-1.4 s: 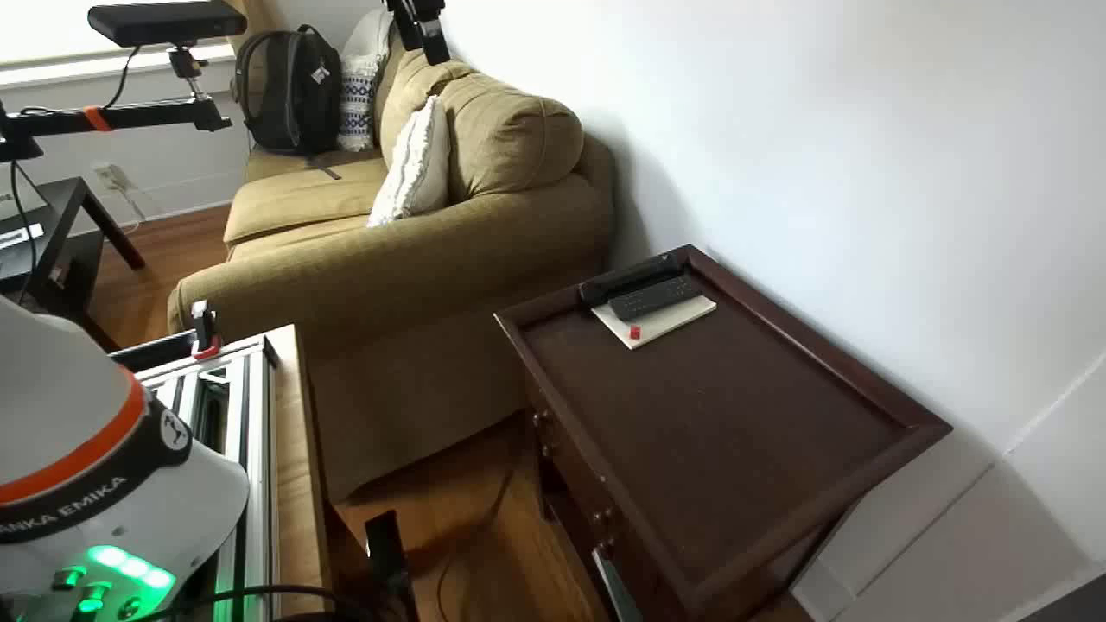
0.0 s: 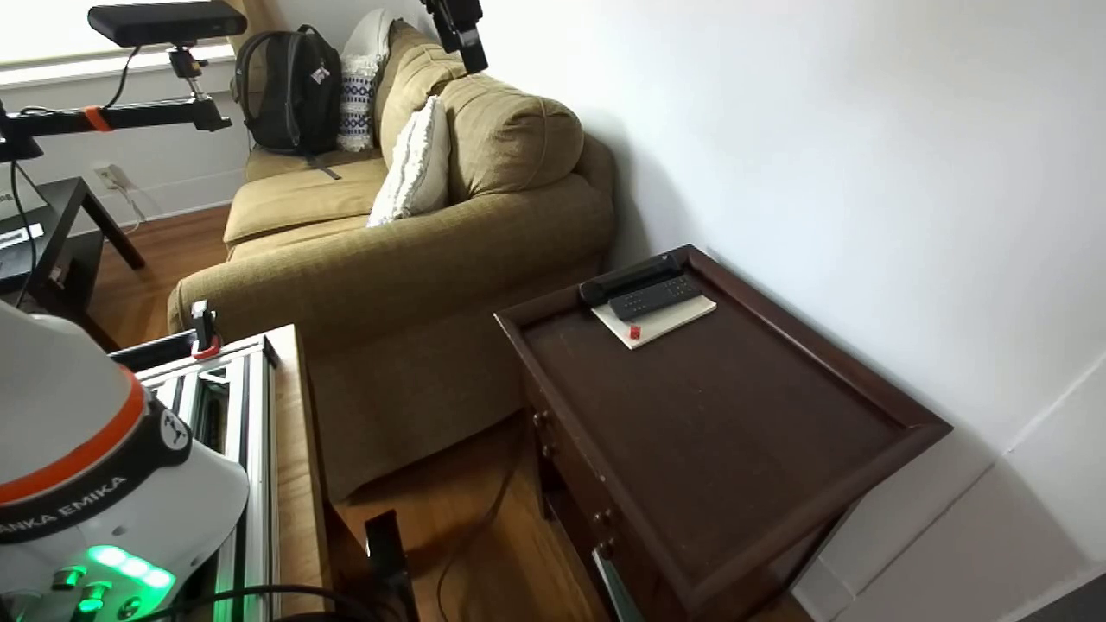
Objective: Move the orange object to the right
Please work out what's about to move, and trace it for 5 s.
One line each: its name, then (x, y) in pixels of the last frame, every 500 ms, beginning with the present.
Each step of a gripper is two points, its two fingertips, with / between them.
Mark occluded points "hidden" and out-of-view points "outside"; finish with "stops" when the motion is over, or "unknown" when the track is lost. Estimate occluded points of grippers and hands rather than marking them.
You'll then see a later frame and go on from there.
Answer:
gripper: (482, 71)/(459, 53) (536, 157)/(525, 123) (572, 250)/(572, 205) (572, 267)/(574, 221) (576, 277)/(581, 230) (595, 322)/(605, 275) (617, 344)/(627, 300) (628, 352)/(636, 311) (632, 354)/(644, 315) stops

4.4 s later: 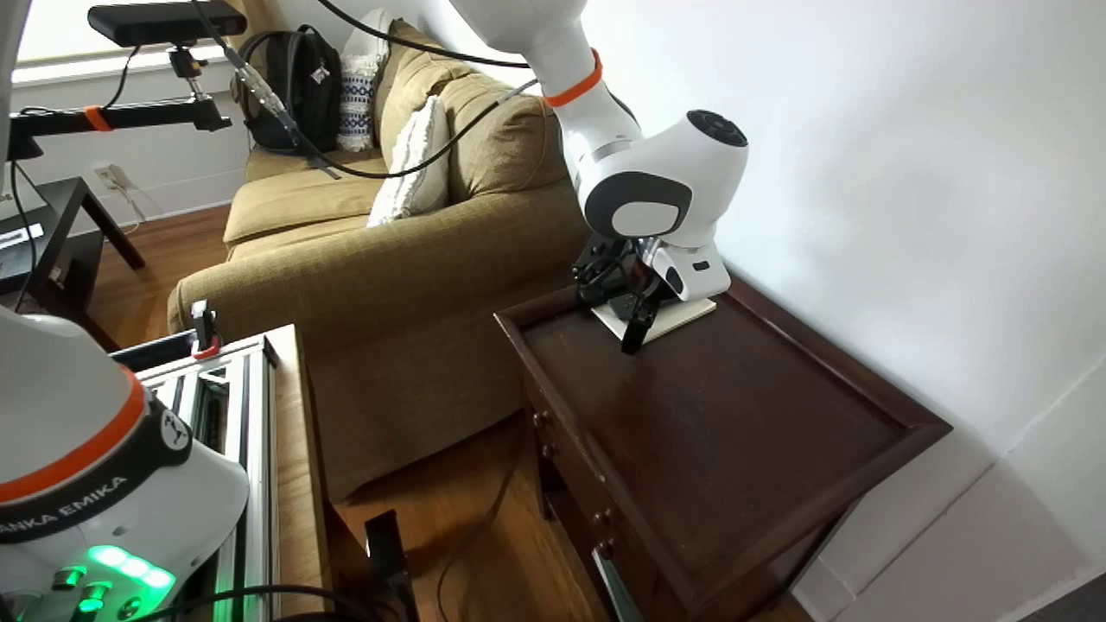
small red-orange cube: hidden hidden hidden hidden hidden (639, 327) (656, 319) (673, 316) (676, 322) (676, 334) (676, 350)
gripper: (629, 352)/(643, 315) (632, 346)/(642, 321) (635, 347)/(646, 321) (636, 347)/(645, 326) (640, 339)/(643, 332) (642, 338)/(645, 331) (659, 325)/(661, 318) (684, 321)/(684, 314) (686, 328)/(684, 320) (687, 342)/(683, 319) (695, 341)/(687, 302)

